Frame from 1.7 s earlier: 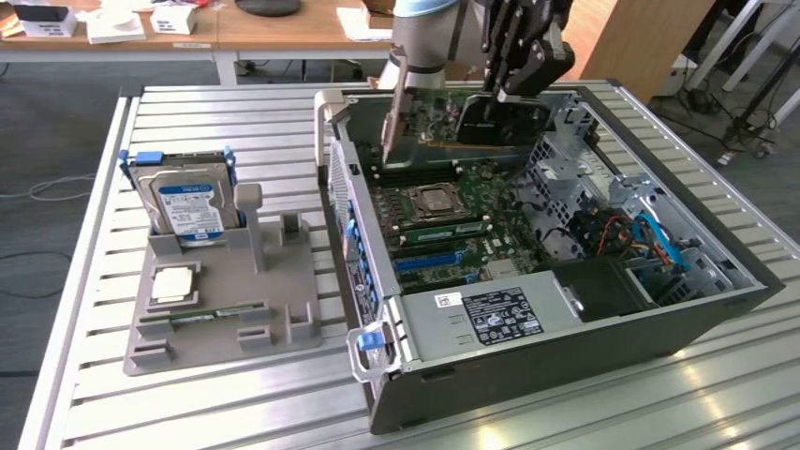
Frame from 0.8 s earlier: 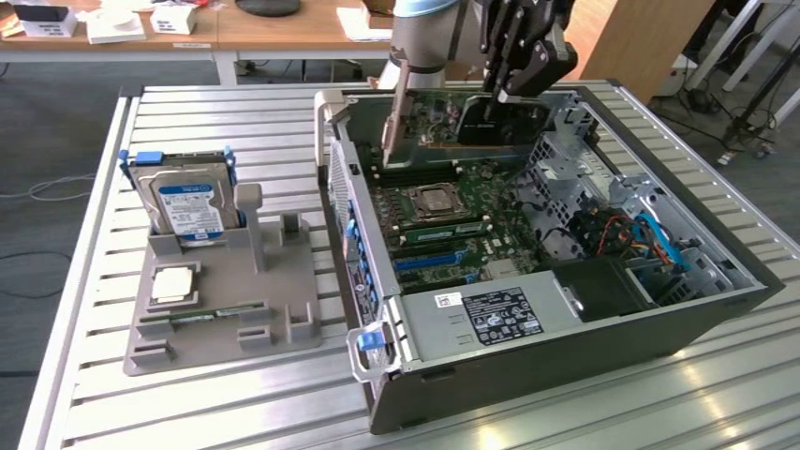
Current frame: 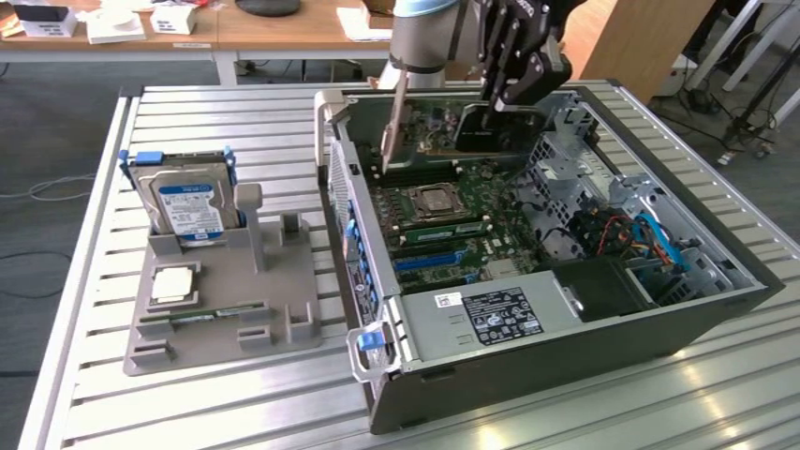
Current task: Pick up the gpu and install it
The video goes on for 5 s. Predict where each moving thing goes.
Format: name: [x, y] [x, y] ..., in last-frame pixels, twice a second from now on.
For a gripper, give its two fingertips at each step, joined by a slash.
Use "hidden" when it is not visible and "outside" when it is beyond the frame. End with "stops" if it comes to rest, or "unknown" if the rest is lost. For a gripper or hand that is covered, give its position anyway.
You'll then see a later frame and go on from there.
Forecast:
graphics card: [460, 129] [459, 132] [458, 136] [457, 140] [455, 146] [453, 152] [452, 159] [451, 165] stops
robot gripper: [500, 111]/[498, 104] [499, 116]/[497, 108] [497, 120]/[496, 113] [496, 125]/[495, 117] [493, 132]/[492, 125] [491, 140]/[490, 133] [489, 147]/[487, 140] [486, 154]/[485, 146] [485, 157]/[484, 149] stops

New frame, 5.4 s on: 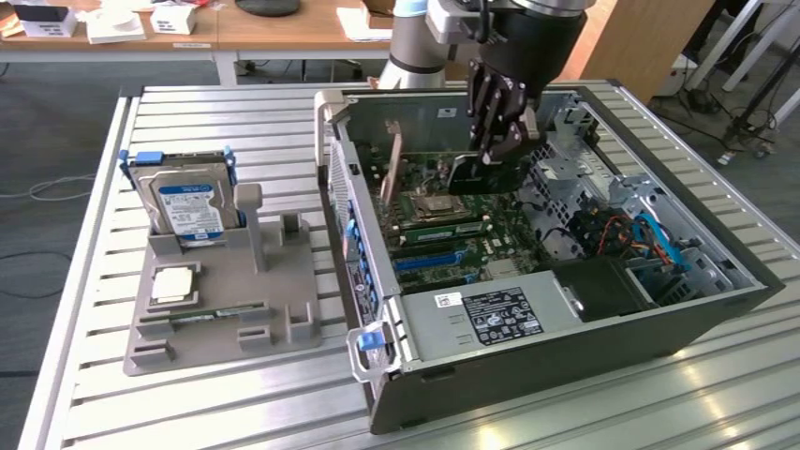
graphics card: [450, 172] [449, 175] [448, 178] [447, 181] [446, 183] [446, 185] [446, 187] [446, 189] [445, 192] [444, 196] [444, 199]
robot gripper: [486, 164]/[485, 156] [485, 166]/[484, 159] [484, 169]/[483, 162] [484, 172]/[482, 164] [483, 176]/[481, 168] [482, 178]/[481, 170] [481, 179]/[480, 172] [481, 182]/[479, 174] [480, 185]/[478, 177] [479, 189]/[477, 182] [477, 193]/[476, 186]

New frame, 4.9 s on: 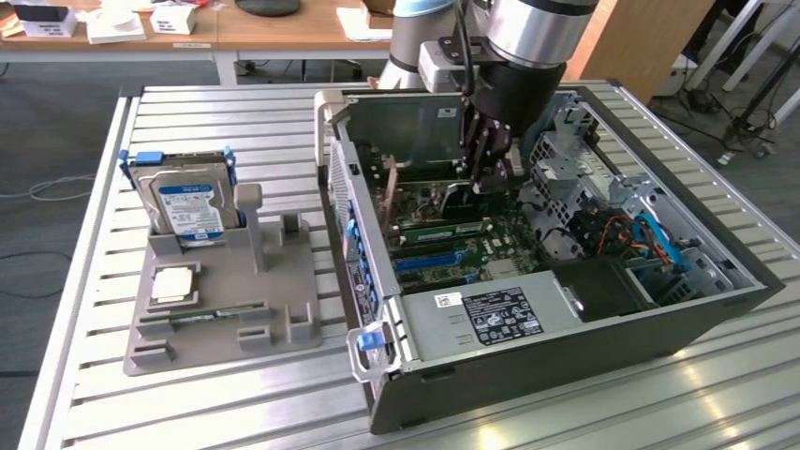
graphics card: [444, 199] [443, 202] [442, 205] [441, 207] [441, 210] [440, 213] [440, 215] [440, 217] stops
robot gripper: [478, 193]/[476, 185] [476, 196]/[475, 189] [474, 200]/[473, 193] [473, 204]/[472, 197] [472, 208]/[471, 200] [471, 211]/[470, 203] [471, 213]/[469, 205] [470, 214]/[469, 207] [470, 216]/[469, 209] stops

